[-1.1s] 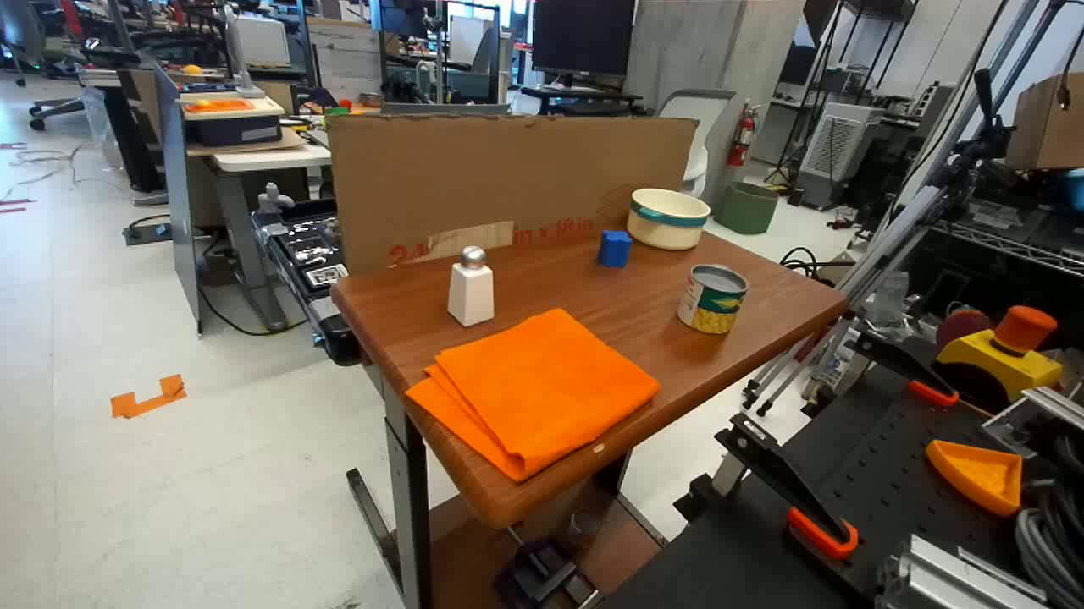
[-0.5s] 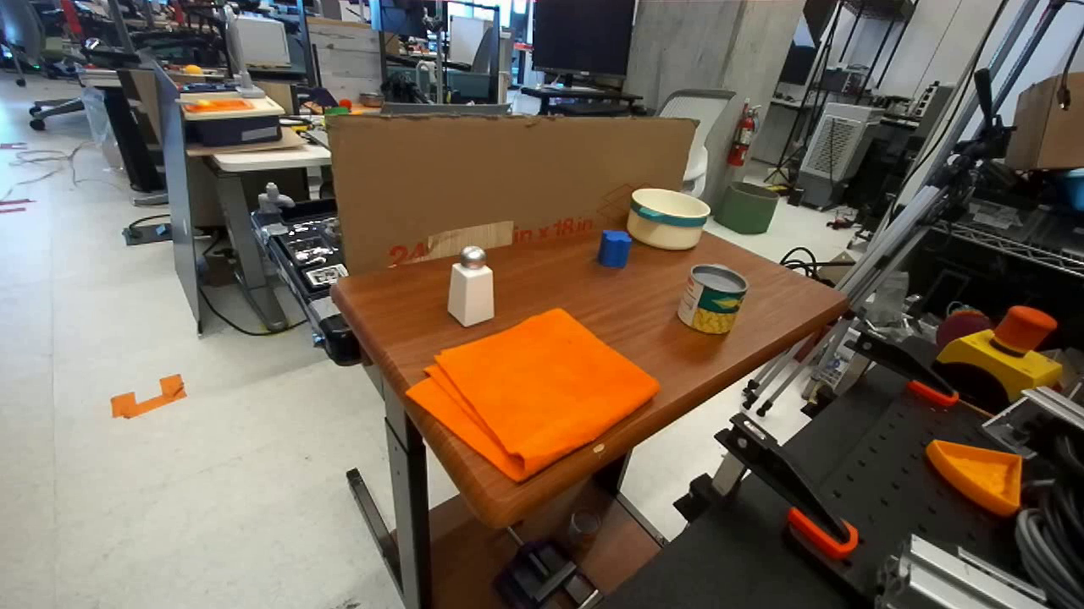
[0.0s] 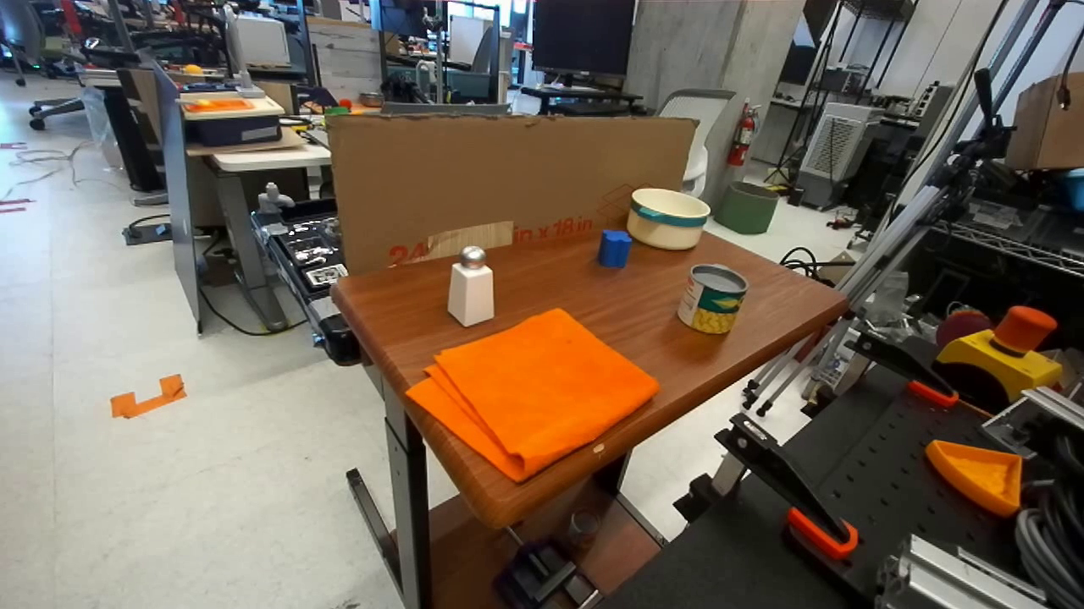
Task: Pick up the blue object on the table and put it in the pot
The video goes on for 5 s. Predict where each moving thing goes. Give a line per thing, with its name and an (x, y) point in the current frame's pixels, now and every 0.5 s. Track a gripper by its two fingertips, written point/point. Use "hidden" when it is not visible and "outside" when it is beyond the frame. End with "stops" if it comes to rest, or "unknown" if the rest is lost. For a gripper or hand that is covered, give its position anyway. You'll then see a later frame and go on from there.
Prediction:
blue block: (613, 249) (613, 249) (613, 249) (613, 249) (613, 249) (613, 249) (613, 249) (614, 248) (618, 240) (611, 192) (671, 107)
gripper: outside (851, 49)/(815, 25) (769, 116)/(718, 99) (721, 164)/(664, 157) (675, 182)/(615, 183) (651, 194)/(593, 196) (646, 226)/(589, 236) (652, 243)/(601, 256) (641, 251)/(617, 258) (629, 196)/(605, 202) (700, 109)/(679, 109)

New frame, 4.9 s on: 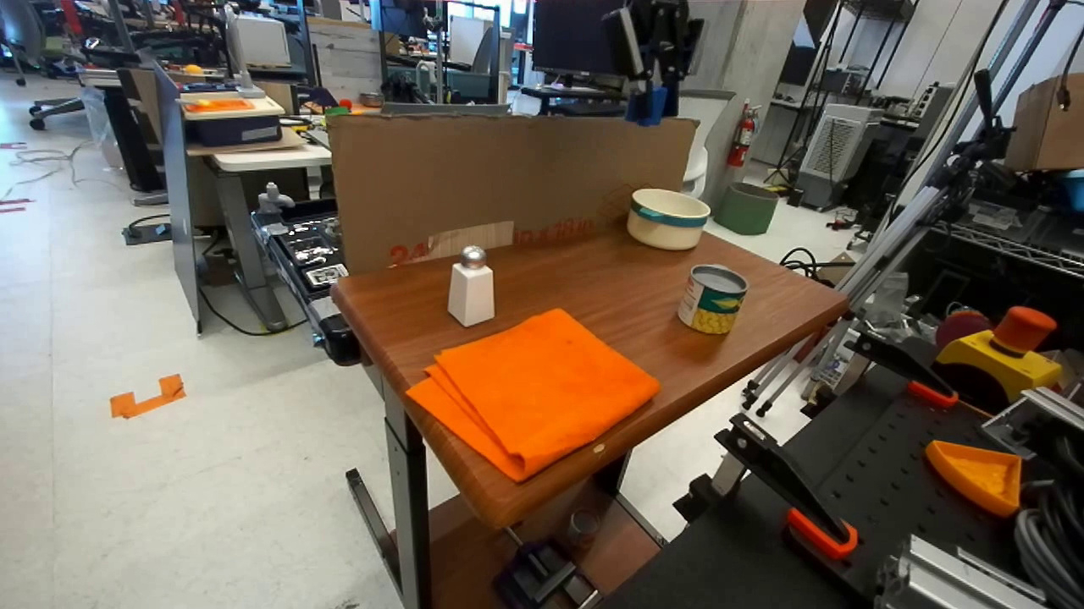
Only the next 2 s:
blue block: (645, 105) (732, 114) (713, 149) (690, 180) (677, 198)
gripper: (671, 116)/(649, 117) (756, 124)/(738, 123) (732, 160)/(714, 160) (710, 192)/(689, 194) (695, 208)/(675, 210)

